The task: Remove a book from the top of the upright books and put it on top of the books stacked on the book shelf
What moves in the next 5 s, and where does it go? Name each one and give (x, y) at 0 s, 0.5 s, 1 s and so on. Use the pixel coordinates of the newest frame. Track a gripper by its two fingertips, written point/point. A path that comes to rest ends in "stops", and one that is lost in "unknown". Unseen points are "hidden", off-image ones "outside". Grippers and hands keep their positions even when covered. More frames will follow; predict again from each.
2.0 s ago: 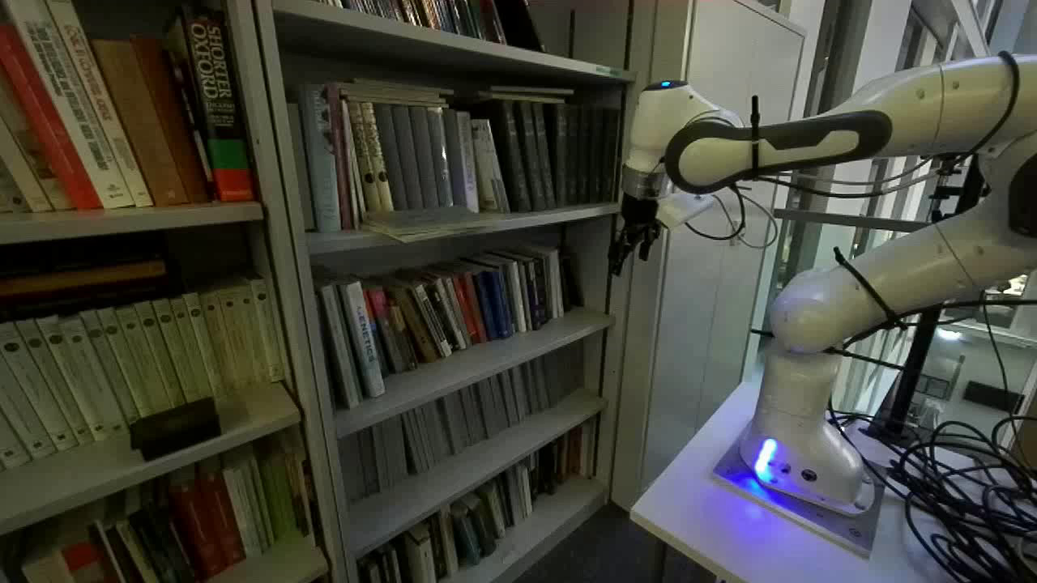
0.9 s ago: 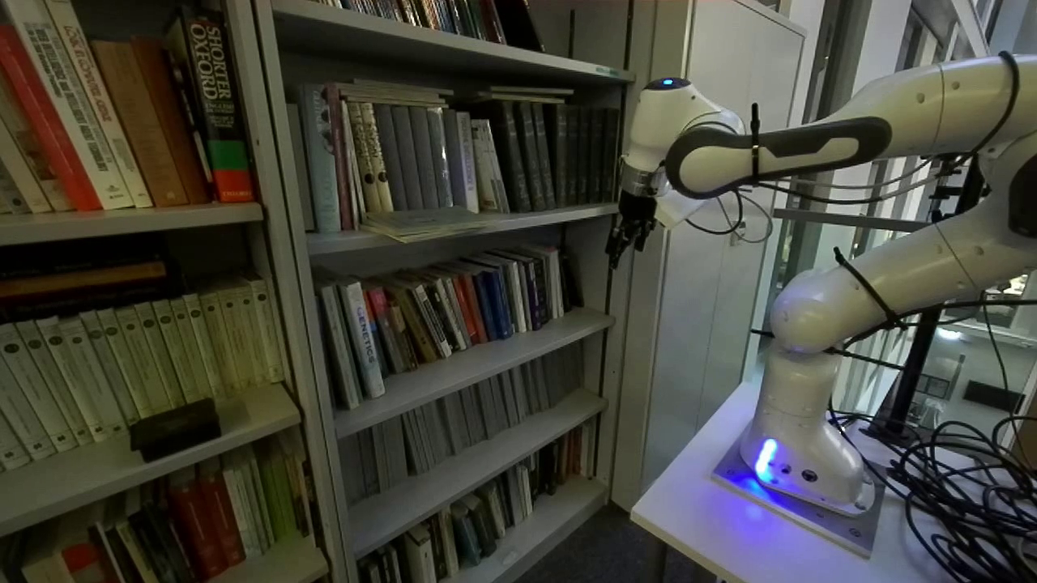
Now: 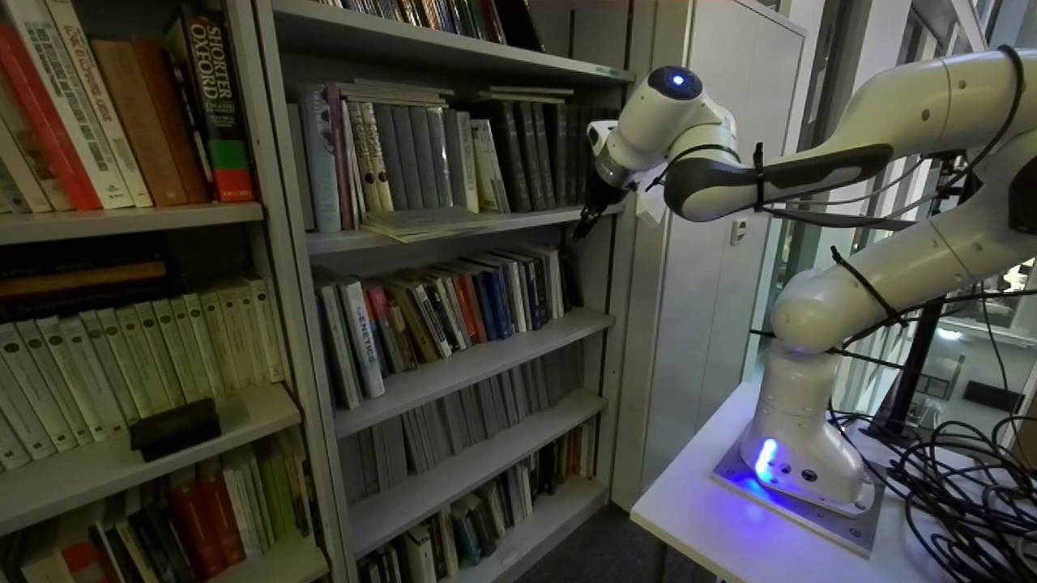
gripper: (589, 207)/(574, 236) (586, 203)/(572, 233) (562, 186)/(556, 226) (546, 183)/(546, 229) (545, 183)/(546, 230) (517, 148)/(526, 198) (490, 127)/(503, 177) (486, 132)/(500, 182) (472, 153)/(487, 197) (465, 183)/(484, 222) (463, 202)/(481, 233)

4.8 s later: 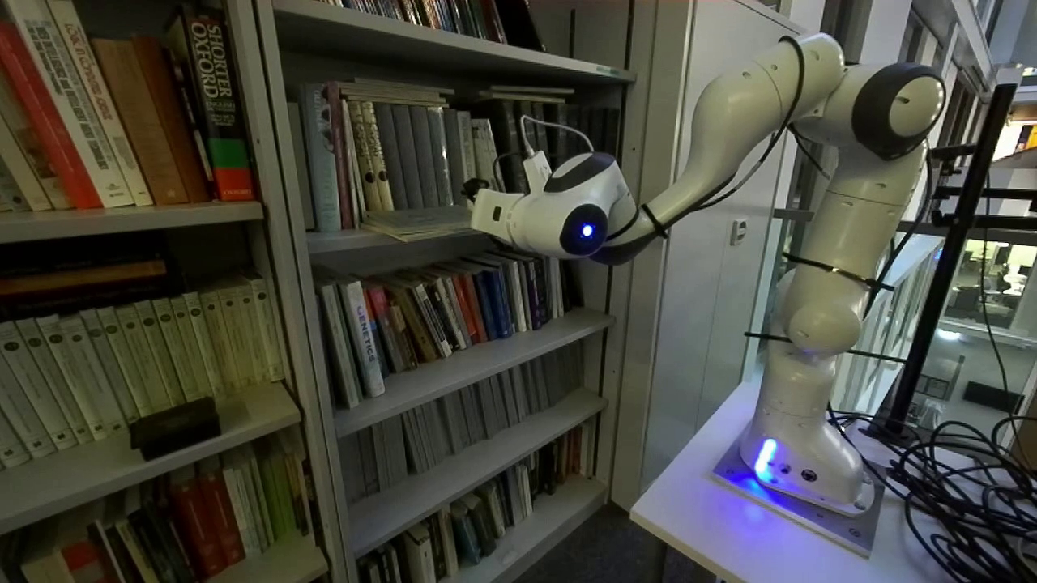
gripper: (464, 195)/(484, 232) (464, 211)/(476, 231) (463, 214)/(463, 215) (448, 205)/(448, 206) (442, 221)/(442, 221) (442, 225)/(442, 225) stops

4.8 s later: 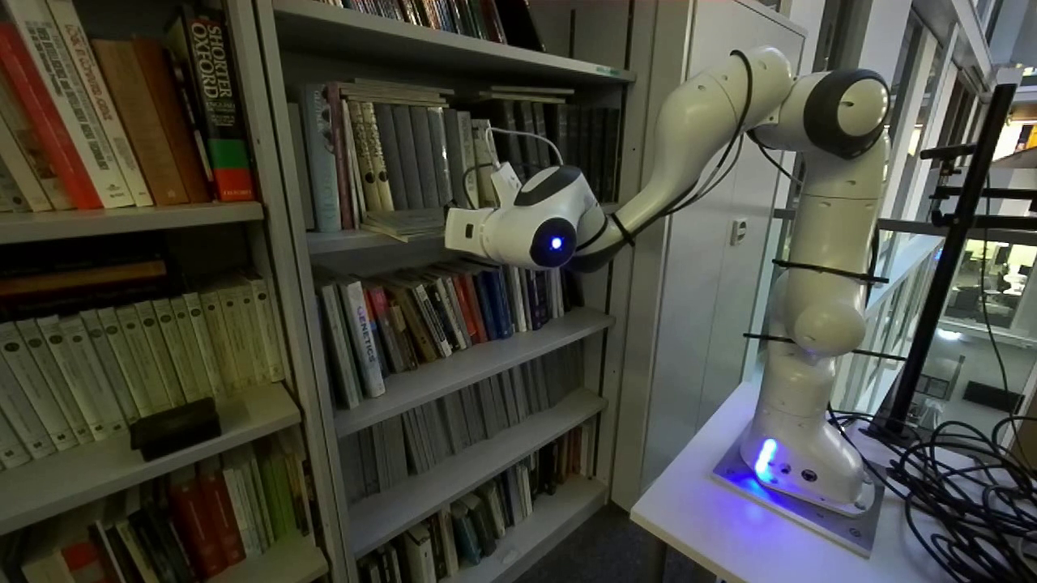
gripper: (446, 226)/(446, 226) (443, 232)/(443, 233) (440, 237)/(440, 237) (420, 225)/(420, 225) (405, 201)/(405, 201) (404, 207)/(404, 208) (407, 210)/(407, 210) (423, 236)/(423, 237) (421, 243)/(421, 243) (410, 231)/(411, 231) (403, 221)/(403, 221)

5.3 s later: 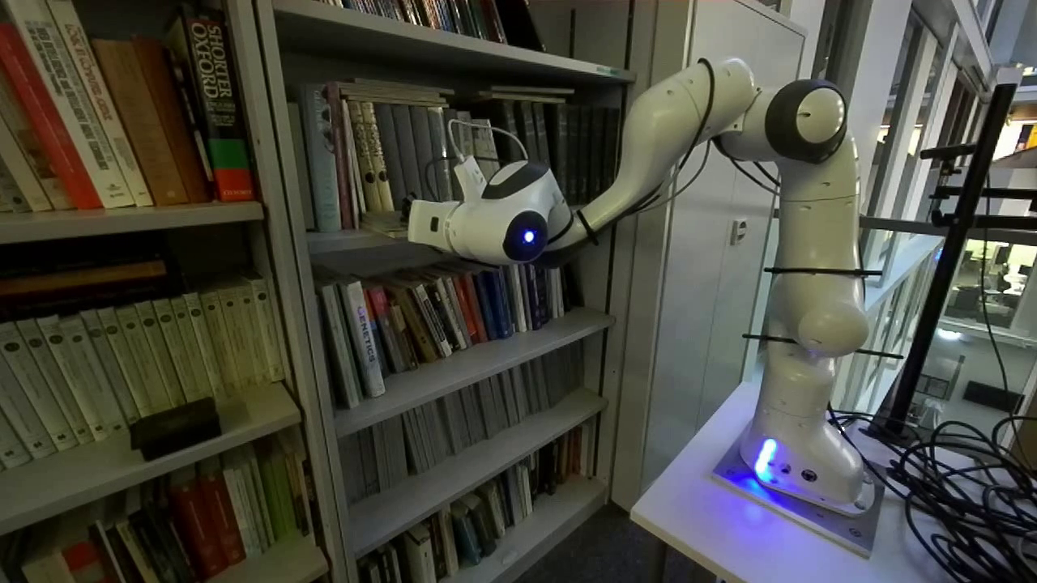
gripper: (402, 220)/(403, 221) (403, 217)/(403, 217) (411, 227)/(411, 227) (415, 226)/(415, 227) (417, 227)/(418, 228) (418, 233)/(418, 234) (417, 234)/(418, 234) (414, 222)/(414, 223) (413, 222)/(414, 222) (431, 222)/(432, 222) (460, 192)/(460, 192)

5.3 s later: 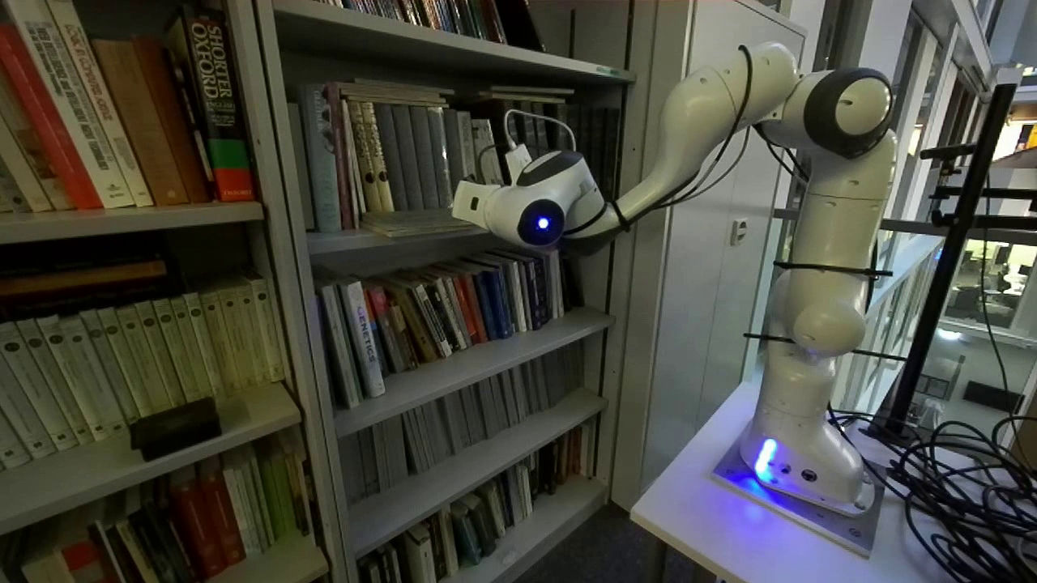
gripper: (468, 199)/(468, 199) (488, 222)/(489, 222) (493, 226)/(493, 226) (491, 223)/(491, 223) (477, 206)/(477, 206) (470, 205)/(470, 206) (467, 189)/(467, 189) (475, 210)/(476, 211) (478, 219)/(479, 219) (473, 217)/(473, 217) (471, 214)/(471, 214)

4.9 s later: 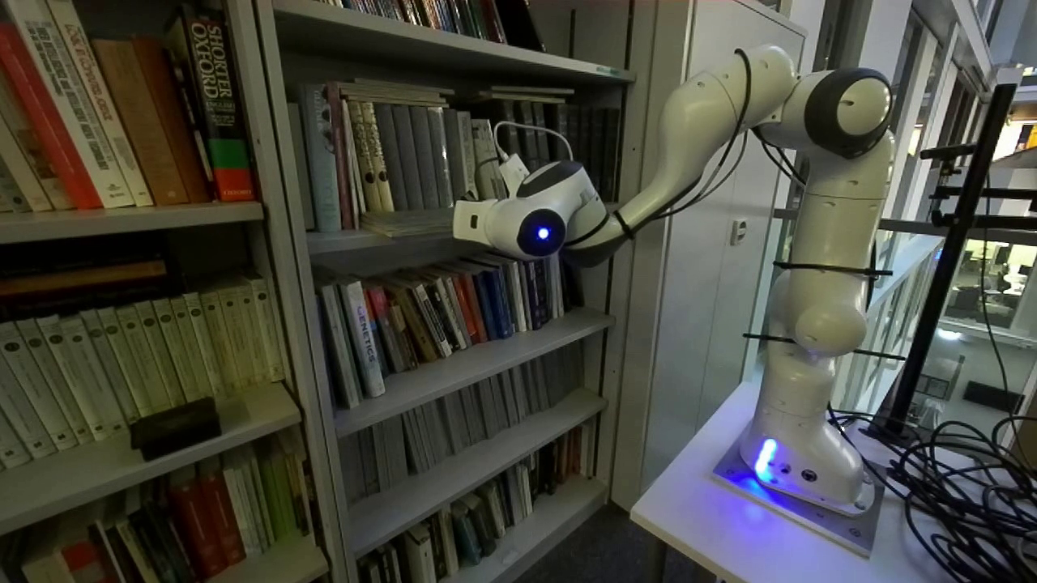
gripper: (471, 214)/(471, 215) (469, 215)/(469, 216) (469, 216)/(469, 216) (469, 214)/(469, 214) (455, 206)/(455, 206) (433, 132)/(434, 133) (424, 137)/(424, 137) (422, 135)/(423, 136) (417, 119)/(420, 145) (428, 84)/(435, 121) (439, 86)/(445, 112)

